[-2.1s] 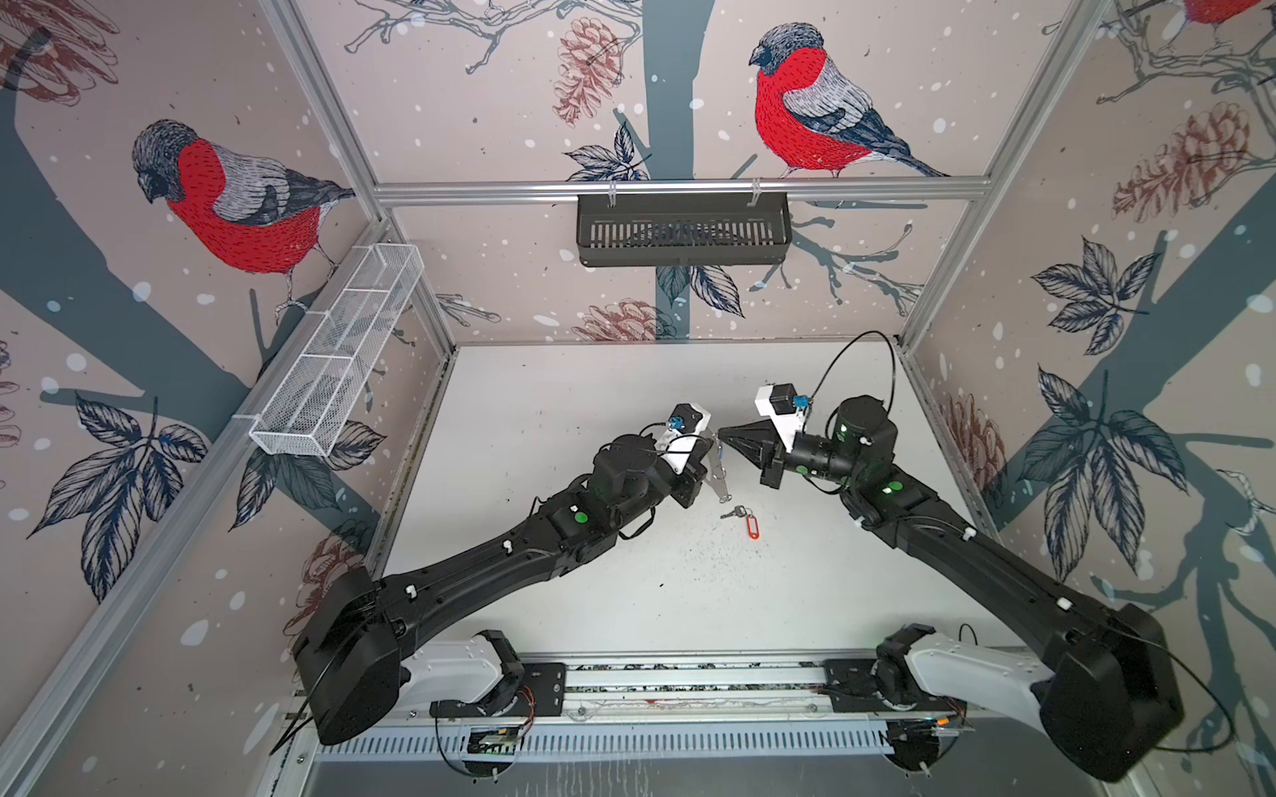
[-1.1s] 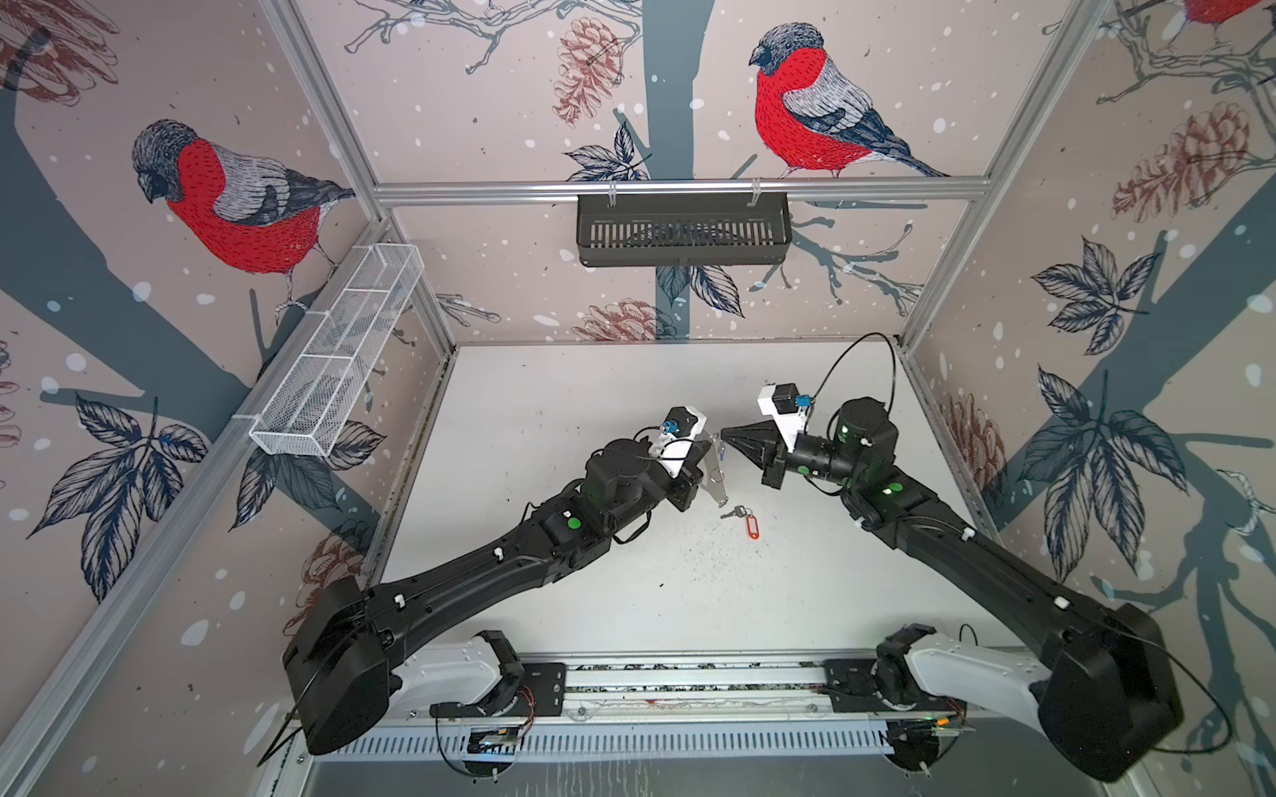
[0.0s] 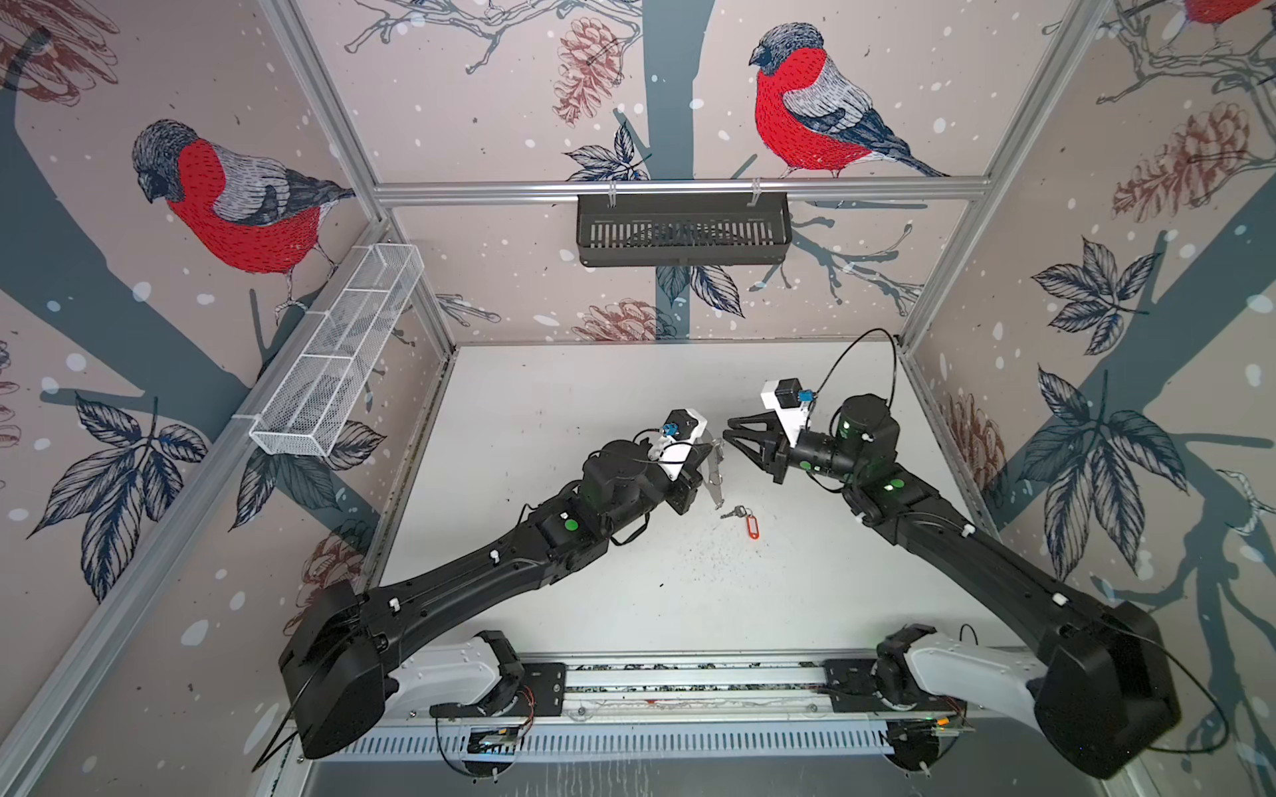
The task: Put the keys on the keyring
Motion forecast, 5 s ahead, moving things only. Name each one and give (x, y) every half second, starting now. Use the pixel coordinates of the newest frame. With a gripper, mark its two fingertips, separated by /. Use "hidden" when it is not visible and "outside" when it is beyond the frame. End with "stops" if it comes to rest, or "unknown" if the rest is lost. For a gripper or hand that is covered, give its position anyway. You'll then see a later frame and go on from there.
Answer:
robot's left gripper: (710, 447)/(710, 447) (704, 430)/(705, 430) (709, 436)/(709, 437) (709, 440)/(709, 441) (706, 445)/(707, 446) (706, 444)/(706, 445) (707, 446)/(707, 446) (708, 447)/(708, 447) (709, 448)/(709, 448) (699, 437)/(704, 444) (685, 426)/(690, 433)
robot's right gripper: (725, 434)/(730, 424) (730, 432)/(730, 431) (715, 438)/(716, 436) (716, 445)/(722, 430) (724, 441)/(725, 437) (719, 449)/(719, 447) (716, 452)/(718, 445) (716, 448)/(719, 440) (716, 445)/(717, 443) (717, 443)/(717, 442) (710, 434)/(710, 433)

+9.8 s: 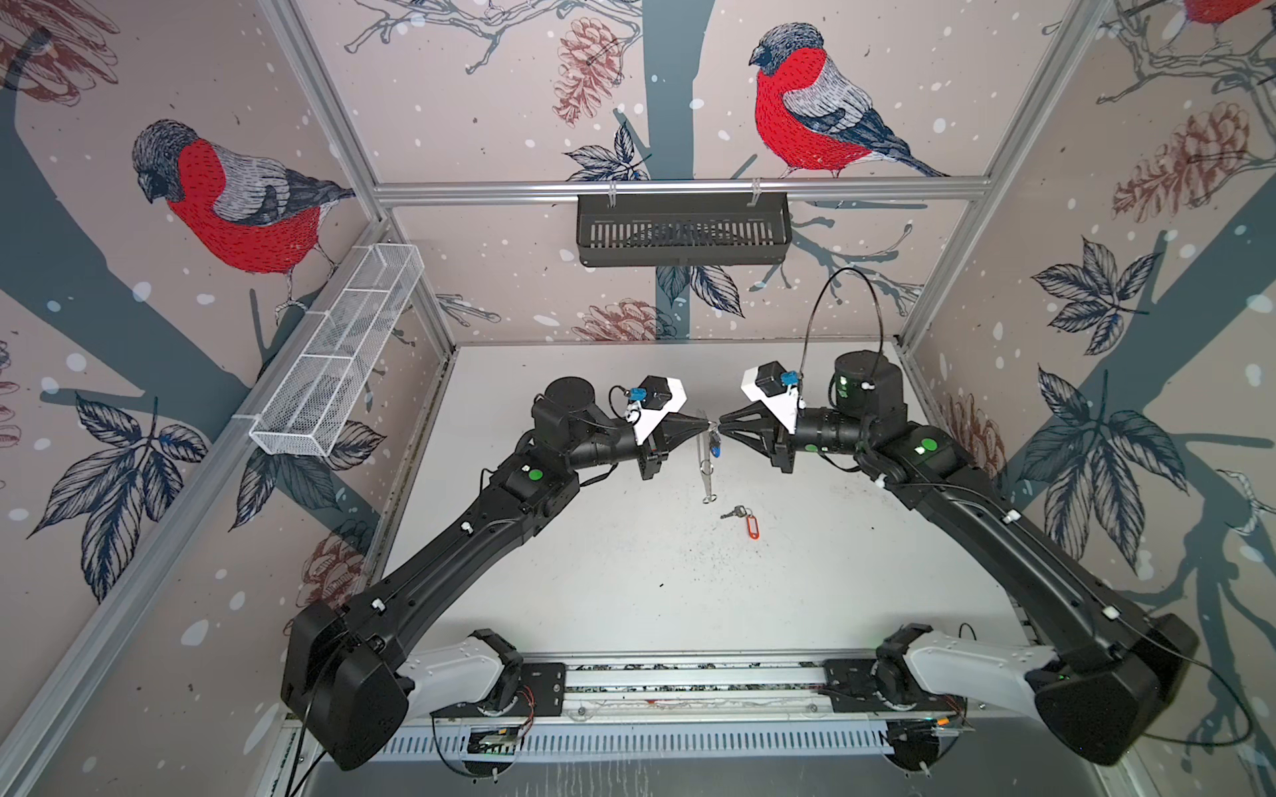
large metal keyring: (706, 458) (700, 460) (688, 460) (682, 457) (680, 453) (696, 462) (704, 464) (690, 460) (676, 455) (679, 458) (691, 466)
robot's right gripper: (720, 428)/(722, 421) (714, 435)/(715, 430) (708, 438)/(708, 433) (703, 442)/(704, 436) (701, 445)/(703, 435) (707, 453)/(711, 432) (715, 442)/(719, 427) (707, 443)/(709, 431) (699, 445)/(701, 433) (697, 450)/(701, 430) (715, 446)/(719, 429)

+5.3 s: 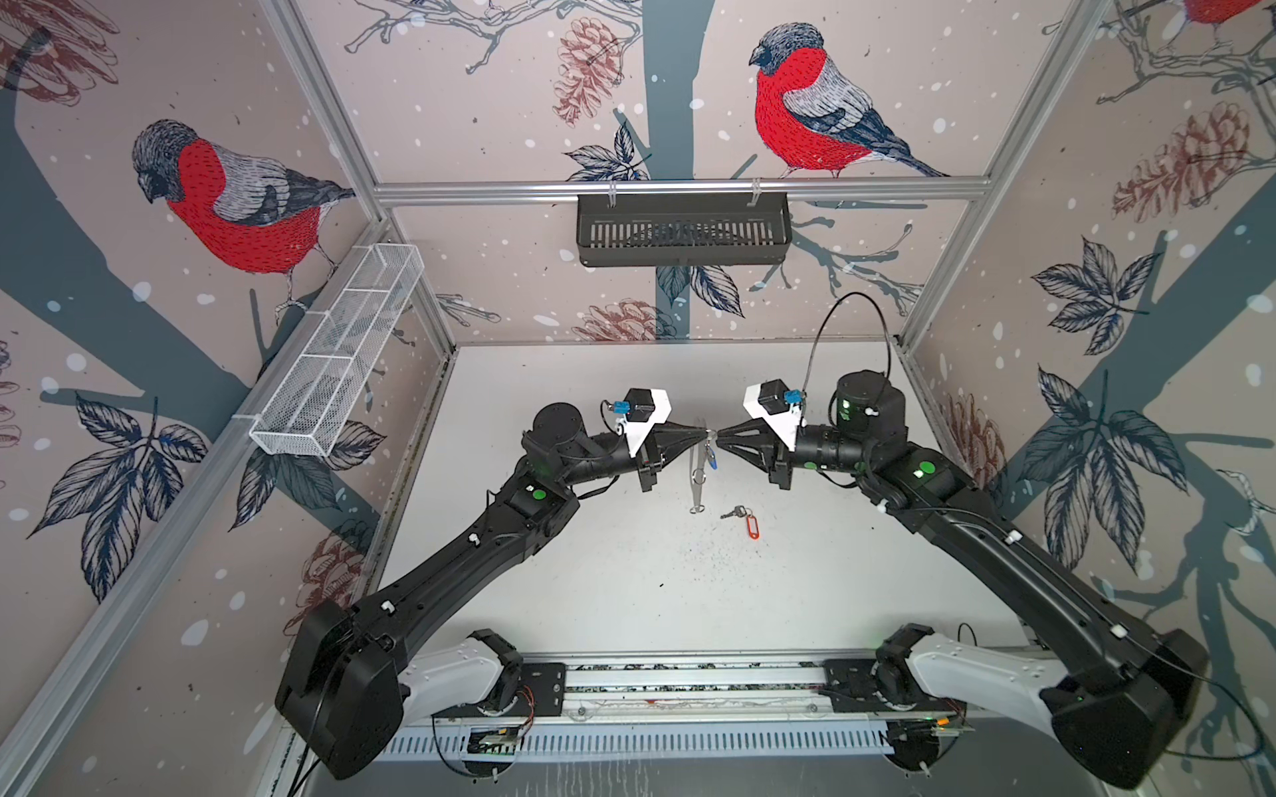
large metal keyring: (698, 470) (699, 469) (700, 468) (700, 467) (700, 466) (702, 464) (700, 446) (688, 442) (694, 449) stops
key with blue tag: (712, 452) (711, 451) (710, 450) (709, 449) (708, 448) (710, 446) (706, 428) (696, 428) (701, 434) stops
robot's left gripper: (706, 432)/(706, 433) (706, 433)/(706, 433) (706, 433)/(706, 434) (706, 433)/(706, 433) (705, 432)/(706, 433) (700, 424)/(704, 435) (677, 409)/(684, 419) (685, 416)/(691, 425) (675, 412)/(683, 423) (685, 420)/(691, 429) (694, 418)/(699, 427)
robot's right gripper: (717, 442)/(719, 436) (713, 443)/(715, 434) (711, 439)/(712, 435) (710, 437)/(710, 436) (710, 437)/(710, 436) (710, 433)/(710, 433) (705, 414)/(705, 413) (698, 413)/(698, 412) (701, 421)/(701, 420) stops

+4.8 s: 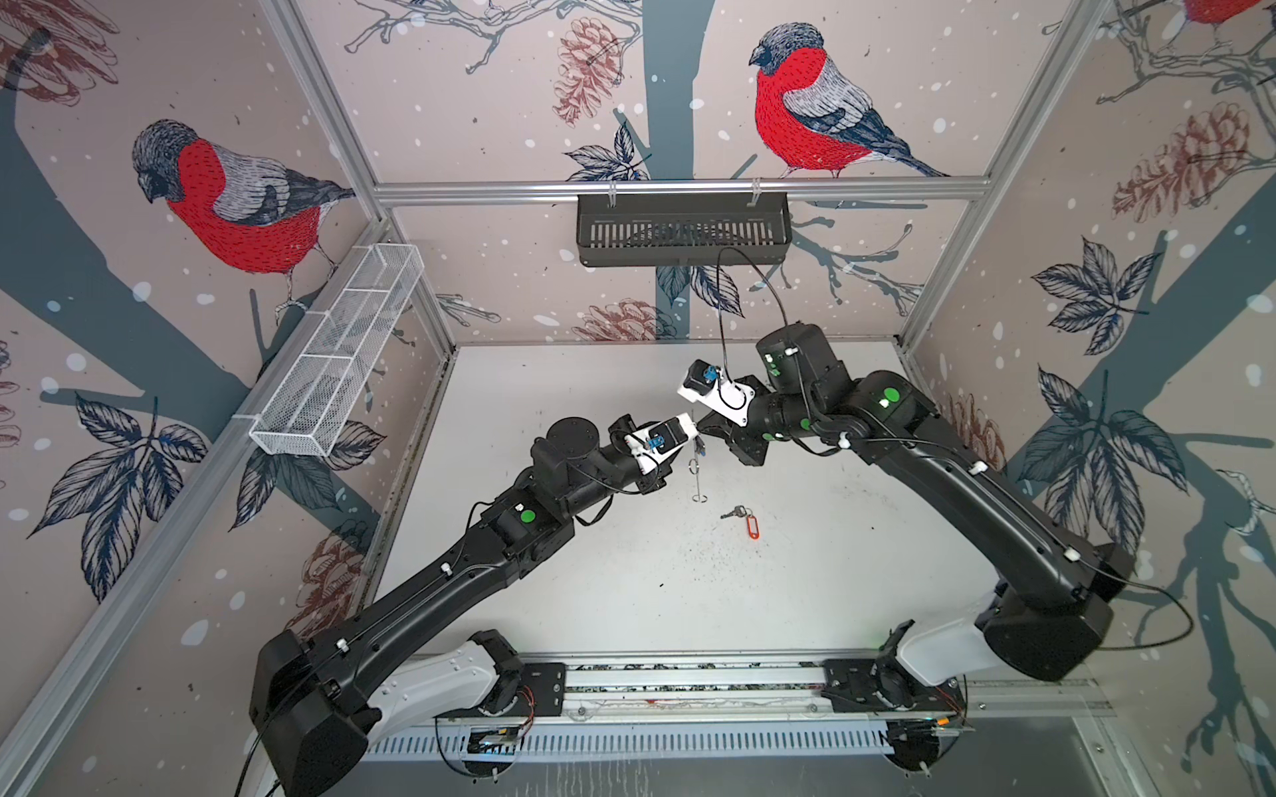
large metal keyring: (696, 458) (697, 460) (698, 459) (688, 461) (683, 462) (682, 454) (664, 460) (655, 462) (654, 462) (662, 467) (668, 471)
robot's right gripper: (700, 429)/(700, 429) (702, 428)/(702, 428) (704, 427)/(704, 426) (703, 429)/(705, 424) (709, 448)/(718, 434) (695, 433)/(704, 421) (681, 445)/(688, 434) (675, 447)/(677, 442) (674, 449)/(675, 447) (672, 465)/(680, 446) (682, 455)/(684, 450)

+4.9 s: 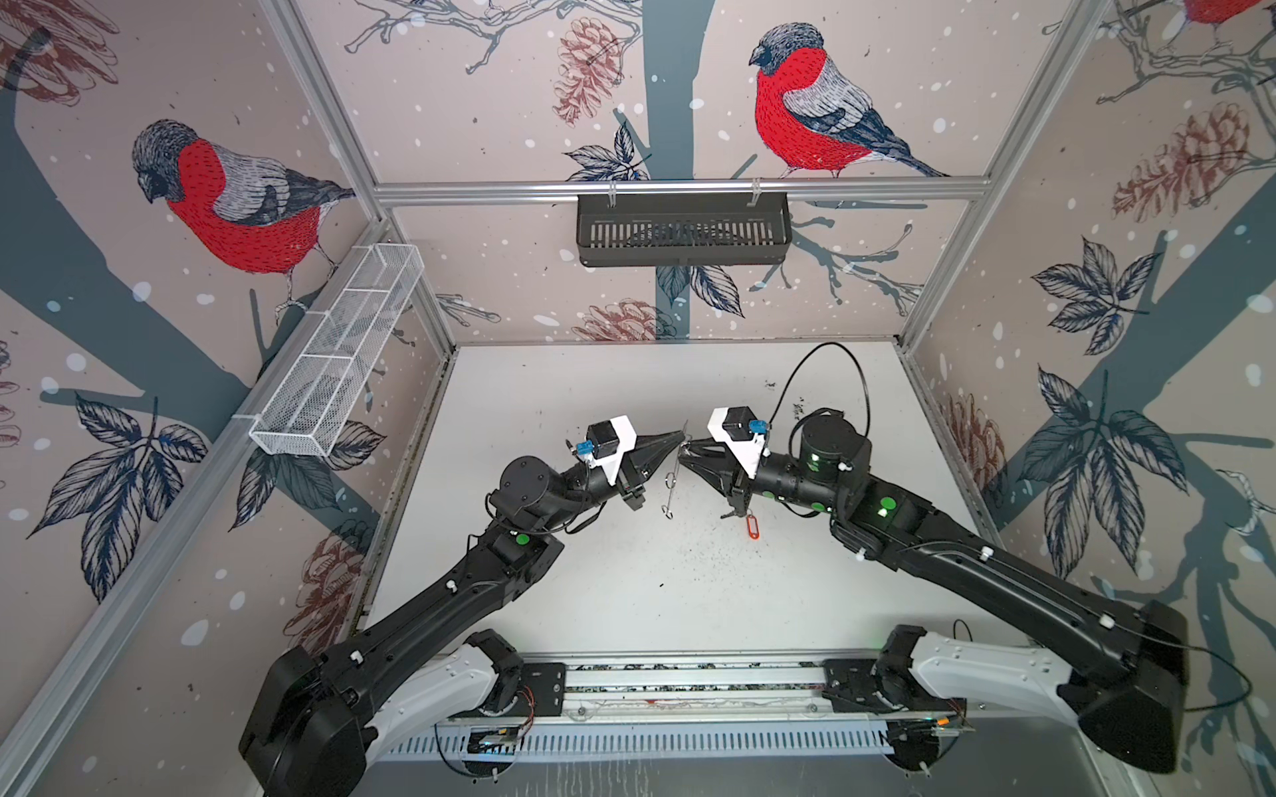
large metal keyring: (672, 470) (656, 472) (655, 467) (667, 474) (670, 477) (671, 477) (682, 483) (681, 473) (677, 461) (684, 453) (691, 445)
key with blue tag: (684, 450) (680, 450) (678, 450) (683, 449) (689, 450) (692, 452) (697, 452) (701, 448) (704, 436) (707, 427) (710, 417)
robot's left gripper: (682, 434)/(683, 434) (681, 434)/(681, 434) (683, 437)/(683, 437) (683, 442)/(683, 442) (680, 442)/(681, 443) (679, 441)/(680, 442) (681, 443)/(681, 443) (674, 431)/(680, 442) (664, 436)/(674, 454) (656, 466)/(666, 483) (678, 490)/(685, 506)
robot's right gripper: (681, 458)/(686, 446) (674, 455)/(675, 453) (667, 458)/(668, 455) (674, 453)/(675, 451) (684, 452)/(684, 450) (691, 456)/(692, 454) (696, 455)/(697, 452) (697, 450)/(698, 447) (702, 437)/(702, 435) (705, 422)/(706, 420) (705, 419)/(706, 416)

